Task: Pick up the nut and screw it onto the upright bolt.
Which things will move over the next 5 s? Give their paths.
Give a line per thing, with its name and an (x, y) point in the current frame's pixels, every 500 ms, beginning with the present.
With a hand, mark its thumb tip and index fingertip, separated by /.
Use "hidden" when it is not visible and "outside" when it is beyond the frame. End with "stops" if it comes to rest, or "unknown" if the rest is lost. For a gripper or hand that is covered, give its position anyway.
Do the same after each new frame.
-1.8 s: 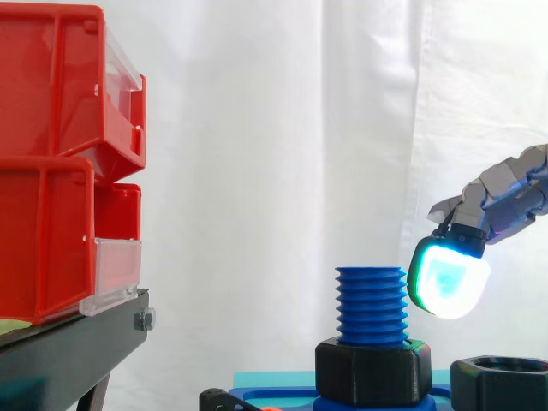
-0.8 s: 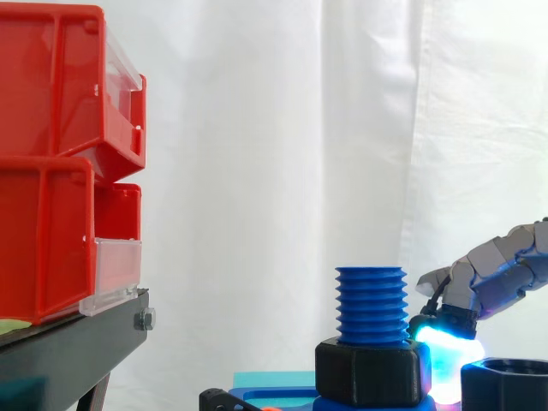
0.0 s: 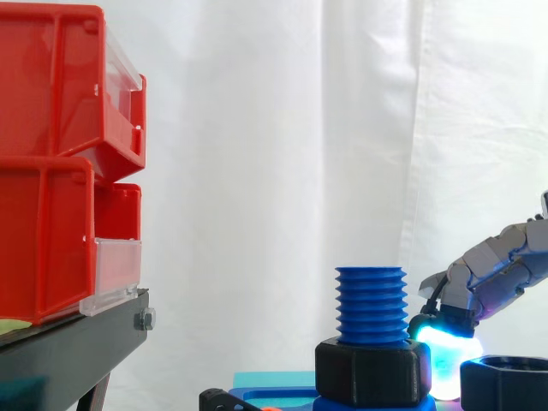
black hex nut: (517, 385) (517, 385) (520, 386) (526, 366) (531, 345) (487, 210) (436, 95) (410, 173) (391, 211) (377, 221) (368, 231)
five-fingered robot hand with glowing fingertips: (546, 373)/(450, 390) (546, 364)/(449, 374) (546, 366)/(473, 371) (546, 345)/(483, 352) (546, 325)/(493, 333) (523, 187)/(449, 222) (491, 71)/(398, 128) (460, 158)/(378, 193) (438, 199)/(363, 223) (423, 209)/(352, 232) (414, 220)/(345, 241)

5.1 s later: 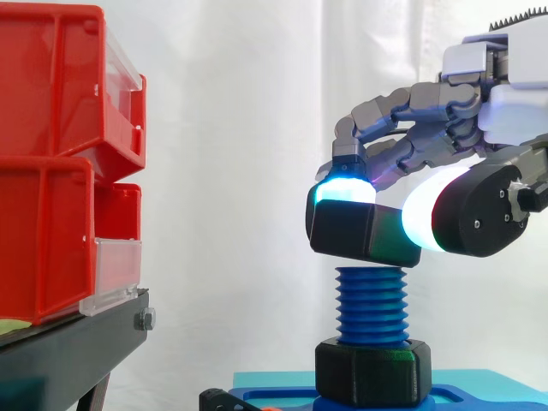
black hex nut: (366, 233) (371, 252) (371, 253) (371, 253) (372, 257) (374, 265) stops
five-fingered robot hand with glowing fingertips: (412, 223)/(343, 242) (413, 233)/(345, 253) (413, 233)/(347, 259) (412, 234)/(348, 269) (413, 242)/(350, 278) (420, 252)/(351, 277) (422, 253)/(350, 277) (423, 250)/(347, 279) (421, 220)/(336, 275) (417, 161)/(319, 264) (413, 102)/(302, 252)

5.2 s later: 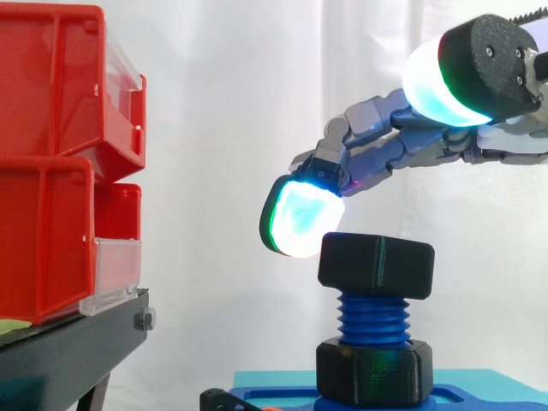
black hex nut: (376, 265) (377, 270) (374, 277) (372, 278) (372, 278) (372, 279) (375, 283) (374, 288) stops
five-fingered robot hand with glowing fingertips: (412, 79)/(295, 247) (415, 114)/(314, 264) (411, 161)/(367, 288) (399, 129)/(327, 254) (401, 85)/(290, 234) (420, 93)/(287, 252) (426, 117)/(303, 266) (425, 146)/(356, 278) (422, 150)/(364, 270) (412, 121)/(296, 253) (409, 128)/(278, 271)

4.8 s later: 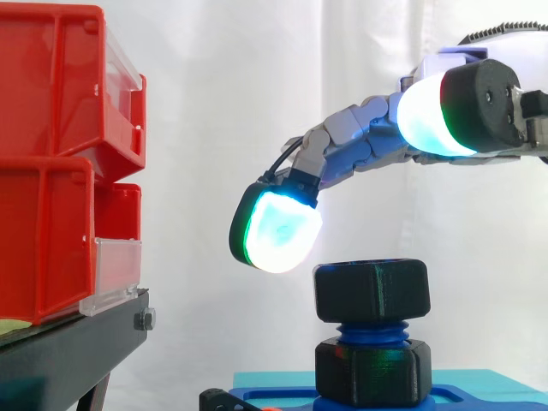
five-fingered robot hand with glowing fingertips: (406, 116)/(274, 264) (414, 147)/(285, 282) (418, 186)/(329, 299) (411, 192)/(361, 288) (395, 129)/(301, 236) (402, 118)/(292, 254) (415, 119)/(295, 290) (414, 160)/(337, 295) (412, 192)/(371, 298) (398, 137)/(311, 248) (393, 94)/(257, 236)

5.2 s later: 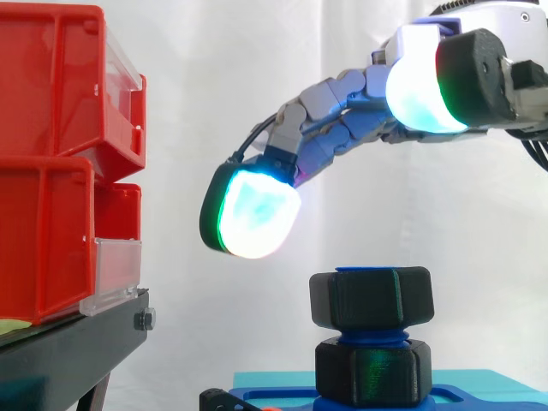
black hex nut: (372, 299) (374, 299) (377, 299) (376, 301) (372, 307) (373, 307) (374, 307) (376, 307) (373, 307) (371, 307) (371, 311)
five-fingered robot hand with glowing fingertips: (395, 89)/(248, 249) (399, 126)/(274, 268) (404, 162)/(300, 287) (408, 193)/(338, 301) (400, 172)/(330, 275) (395, 135)/(276, 249) (404, 148)/(282, 275) (412, 160)/(289, 301) (410, 180)/(328, 299) (408, 200)/(368, 297) (393, 134)/(296, 248)

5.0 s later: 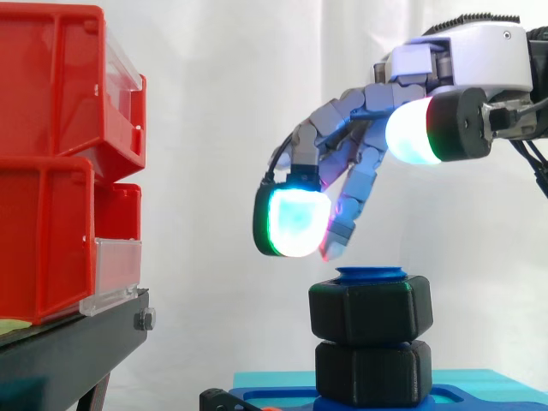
black hex nut: (371, 311) (371, 311) (371, 311) (371, 311) (374, 310) (384, 307) (378, 313) (374, 316) stops
five-fingered robot hand with glowing fingertips: (393, 134)/(296, 248) (389, 74)/(224, 208) (403, 118)/(237, 258) (417, 155)/(256, 298) (427, 184)/(283, 312) (432, 218)/(308, 310) (430, 220)/(364, 315) (414, 166)/(340, 282) (407, 112)/(266, 243) (420, 125)/(247, 270) (432, 161)/(266, 301)

